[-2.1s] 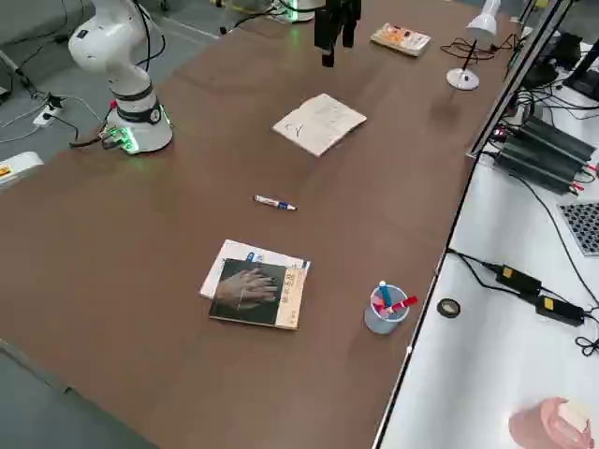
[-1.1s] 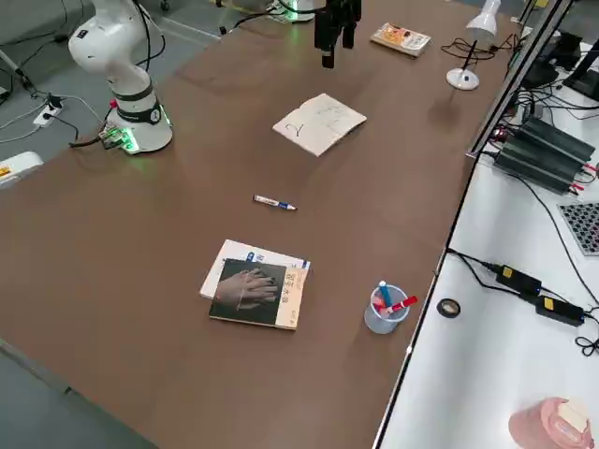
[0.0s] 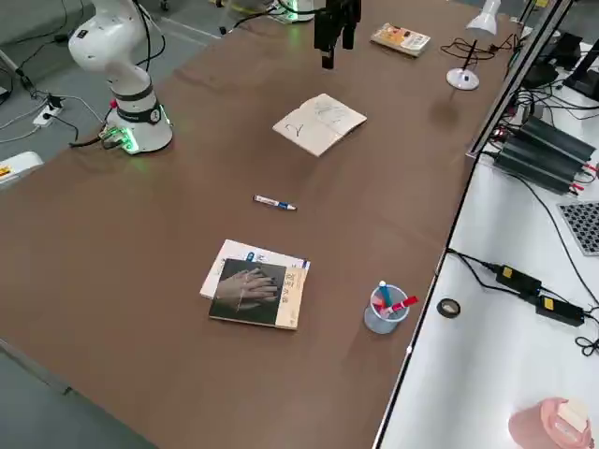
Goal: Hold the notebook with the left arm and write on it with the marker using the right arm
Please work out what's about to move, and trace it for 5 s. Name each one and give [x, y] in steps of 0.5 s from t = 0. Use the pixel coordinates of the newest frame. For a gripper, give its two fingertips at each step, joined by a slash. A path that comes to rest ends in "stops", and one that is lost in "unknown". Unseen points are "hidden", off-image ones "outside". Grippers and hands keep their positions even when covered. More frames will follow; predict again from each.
robot's left gripper: outside outside [344, 6]/[362, 1] [336, 30]/[353, 23] [336, 42]/[353, 35] [342, 53]/[358, 45] [340, 67]/[356, 60] [341, 74]/[356, 66] [340, 84]/[355, 77] [340, 90]/[355, 83] [339, 92]/[355, 84]

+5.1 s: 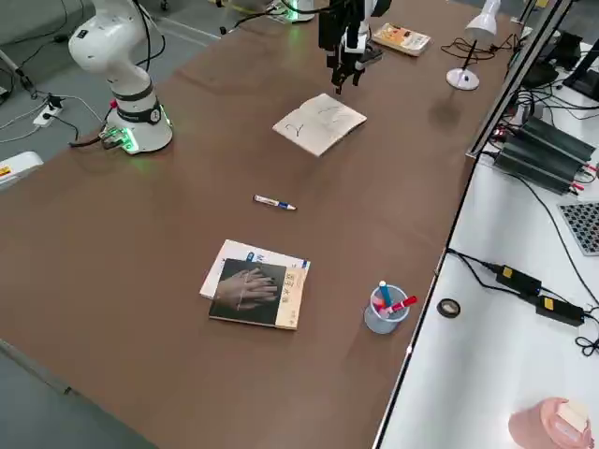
robot's left gripper: [339, 92]/[354, 84] [339, 96]/[354, 88] [338, 98]/[353, 91] [341, 100]/[356, 92] [341, 104]/[355, 96] stops
robot's right gripper: [333, 66]/[351, 47] [333, 66]/[352, 47] [333, 66]/[352, 47] [333, 66]/[352, 47] [333, 66]/[352, 47] [333, 66]/[352, 47] [331, 72]/[349, 53] [322, 86]/[338, 67] [312, 94]/[323, 75] [304, 110]/[307, 89] [294, 144]/[294, 122]

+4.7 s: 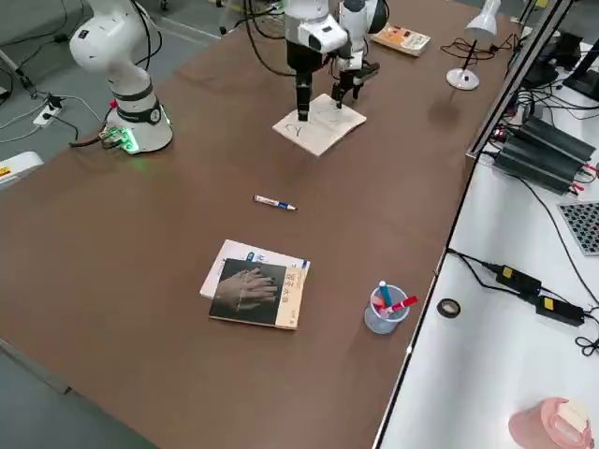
robot's right gripper: [303, 123]/[303, 101] [289, 152]/[290, 130] [282, 174]/[283, 152] [278, 189]/[280, 167] [273, 206]/[275, 184] [271, 210]/[272, 188] [270, 212]/[272, 190] stops

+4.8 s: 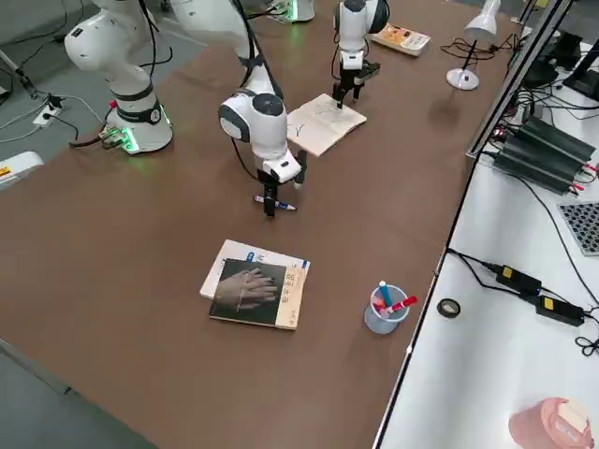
robot's right gripper: [271, 214]/[275, 193] [273, 213]/[275, 197] [275, 207]/[276, 203] [275, 208]/[276, 204] [284, 186]/[286, 182] [301, 156]/[304, 152] [308, 136]/[312, 133] [321, 107]/[325, 104] [324, 95]/[329, 93] [318, 99]/[322, 98] [313, 105]/[318, 104]

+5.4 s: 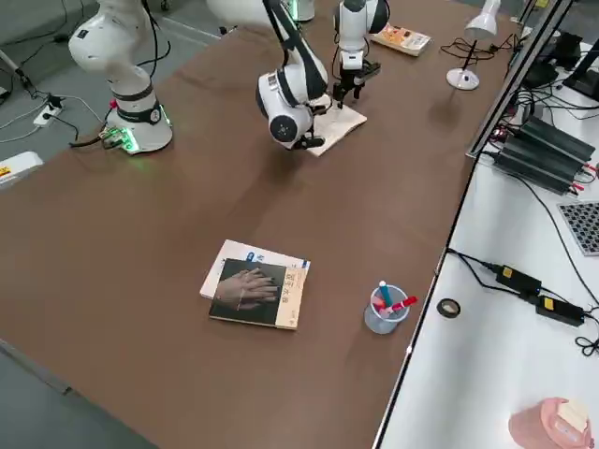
robot's right gripper: [308, 110]/[313, 110] [305, 115]/[309, 114] [304, 114]/[308, 114] [303, 114]/[308, 114] [301, 117]/[305, 116] stops

